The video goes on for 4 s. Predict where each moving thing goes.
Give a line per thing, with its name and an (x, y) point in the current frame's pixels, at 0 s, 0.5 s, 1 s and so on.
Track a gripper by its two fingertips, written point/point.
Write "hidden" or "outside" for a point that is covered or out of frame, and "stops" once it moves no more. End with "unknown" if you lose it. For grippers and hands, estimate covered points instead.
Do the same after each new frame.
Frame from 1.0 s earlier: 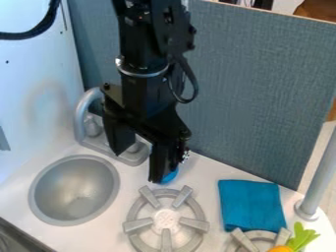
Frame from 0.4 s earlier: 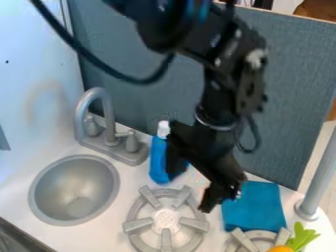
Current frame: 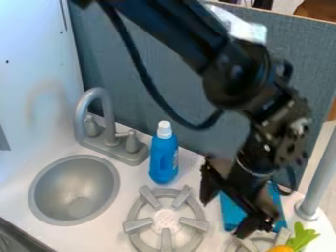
orange toy carrot with green leaves: (282, 249) (282, 249) (282, 249) (277, 241) (272, 232) (267, 224) (228, 200) (197, 183) (179, 178)
black robot gripper: (204, 204)/(237, 236) (217, 225)/(252, 244) (230, 246)/(267, 250) (230, 244)/(262, 250) (230, 241)/(258, 250) (230, 239)/(253, 250) (197, 218)/(218, 230) (172, 200)/(191, 210) (156, 194)/(176, 203)

